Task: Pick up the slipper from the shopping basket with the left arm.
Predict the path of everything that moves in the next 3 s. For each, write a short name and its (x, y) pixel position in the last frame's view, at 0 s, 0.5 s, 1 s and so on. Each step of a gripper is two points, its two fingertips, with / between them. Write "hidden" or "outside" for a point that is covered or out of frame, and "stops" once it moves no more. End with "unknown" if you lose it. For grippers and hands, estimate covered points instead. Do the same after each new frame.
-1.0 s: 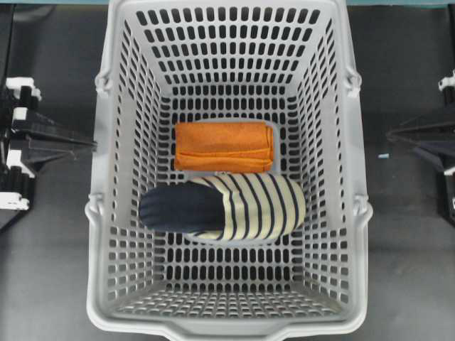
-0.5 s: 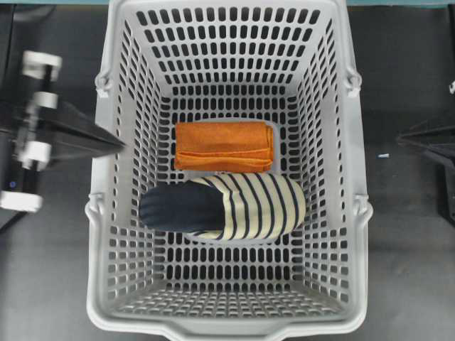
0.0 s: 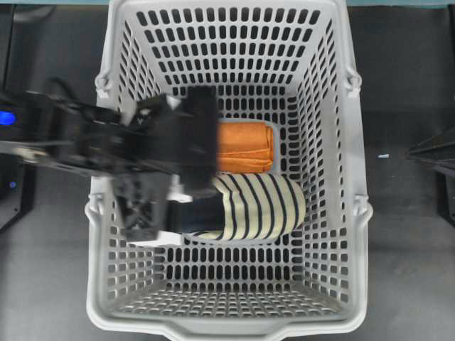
striped slipper with navy insole: (223, 207) (223, 207) (222, 205) (219, 200) (217, 196) (224, 192) (225, 192)
left gripper: (158, 217)/(164, 146) (208, 232)/(211, 160) (220, 230)/(221, 167) (217, 221)/(222, 165) (214, 213)/(222, 163) (220, 210)/(230, 159) (223, 210)/(230, 159)
right gripper: (407, 152)/(407, 156) (411, 159)/(411, 163) (411, 163)/(411, 166) stops

